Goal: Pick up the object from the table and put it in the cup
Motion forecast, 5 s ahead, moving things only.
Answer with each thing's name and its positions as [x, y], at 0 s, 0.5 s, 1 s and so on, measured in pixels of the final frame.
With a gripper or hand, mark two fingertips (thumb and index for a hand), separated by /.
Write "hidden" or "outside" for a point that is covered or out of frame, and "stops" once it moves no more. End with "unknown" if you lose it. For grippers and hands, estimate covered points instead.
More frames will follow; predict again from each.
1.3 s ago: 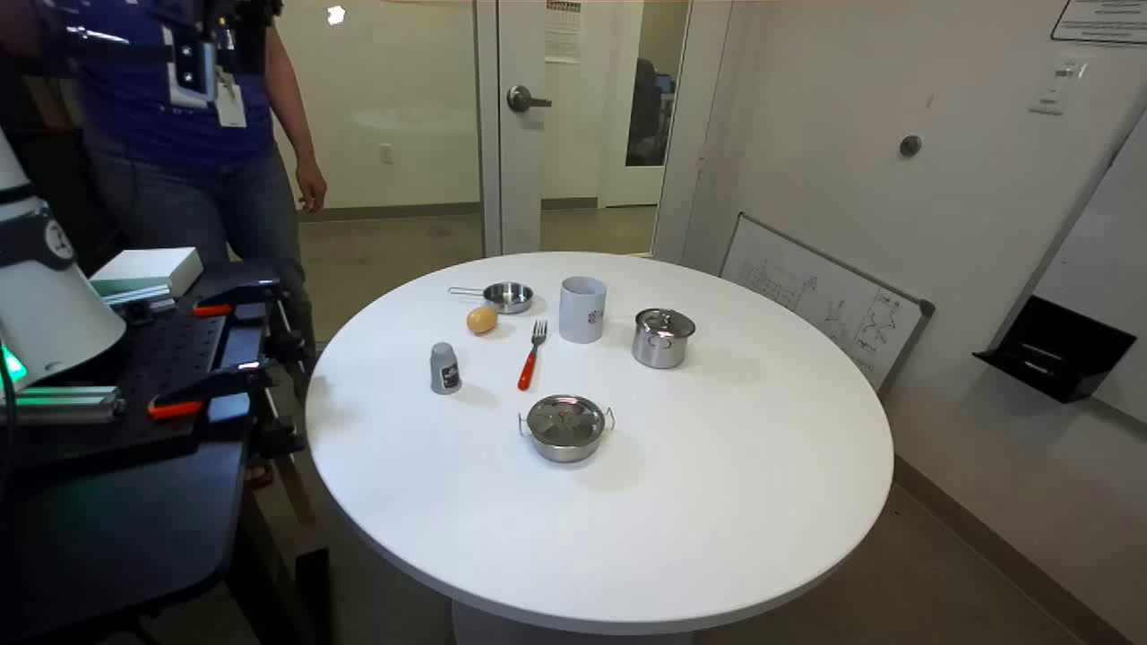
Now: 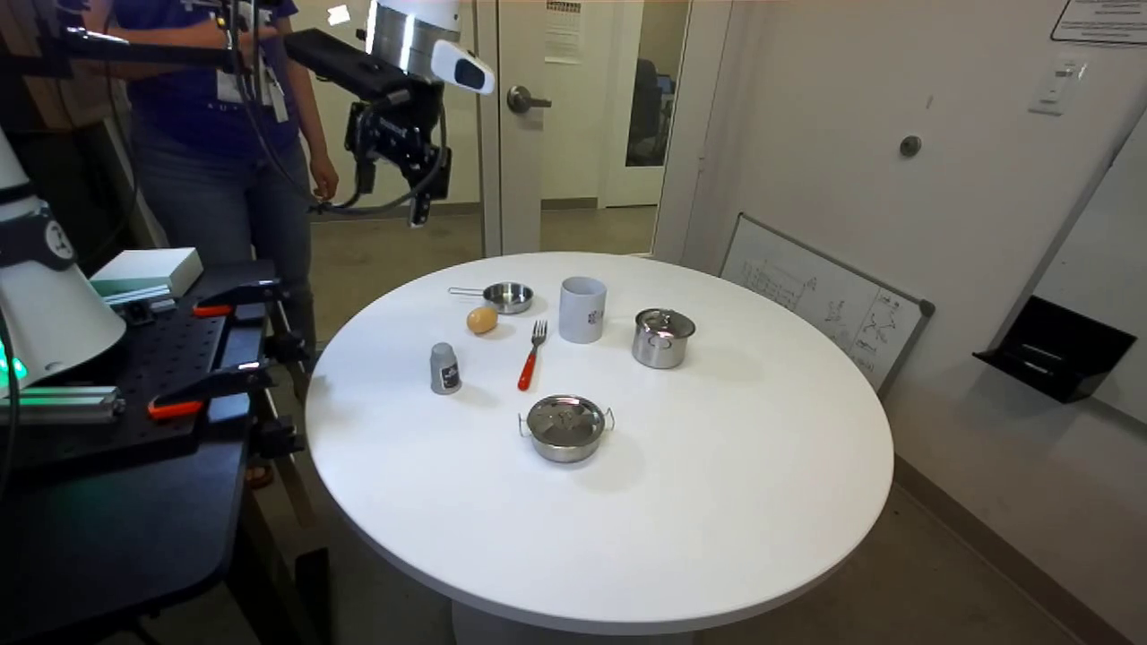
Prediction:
gray shaker with dark label: [444, 369] [444, 369] [444, 369] [444, 369] [444, 369] [444, 369] [439, 366] [430, 358] [458, 320] [491, 297] [523, 282]
human hand on the left: [269, 21]/[276, 34] [250, 38]/[257, 53] [232, 55]/[238, 72] [220, 69]/[225, 87] [244, 78]/[243, 99] [252, 89]/[249, 107] [250, 101]/[244, 116] [229, 77]/[238, 96] [235, 19]/[247, 32] [273, 2]/[280, 16] [321, 3]/[321, 21]
gripper: [416, 226]/[369, 196] [425, 234]/[376, 205] [427, 277]/[382, 247] [422, 329]/[382, 296] [446, 345]/[407, 311] [453, 355]/[414, 322] [457, 356]/[419, 324] [438, 359]/[421, 344] [463, 328]/[444, 316] [504, 251]/[482, 245] [535, 253]/[512, 248]

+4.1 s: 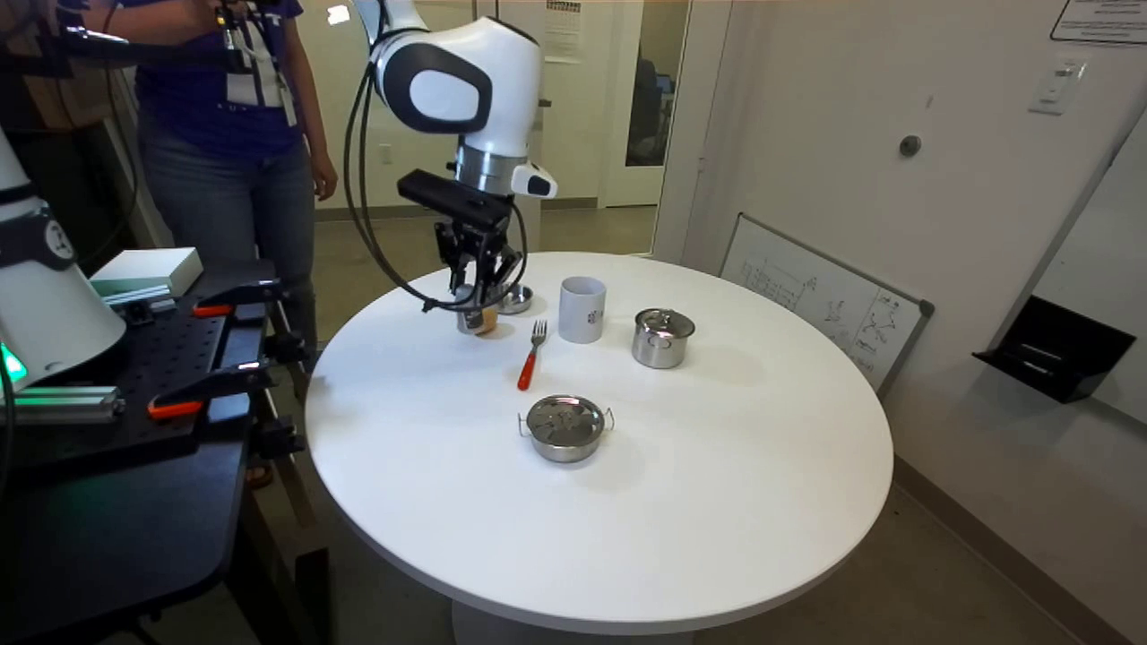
gray shaker with dark label: [468, 308] [499, 293] [531, 278] [551, 280] [555, 281] [554, 281] [559, 272] [568, 255] [576, 243] [577, 268] [578, 293]
human hand on the left: [238, 2]/[251, 13] [286, 3]/[291, 17] [333, 3]/[332, 22] [350, 2]/[351, 18] [354, 0]/[360, 9] outside outside outside outside outside outside
gripper: [479, 309]/[459, 299] [511, 242]/[489, 236] [544, 262]/[521, 257] [565, 277]/[542, 272] [571, 277]/[547, 273] [568, 276]/[545, 273] [569, 277]/[546, 274] [591, 247]/[568, 245] [588, 238]/[567, 237] [593, 265]/[572, 263] [603, 273]/[580, 272]

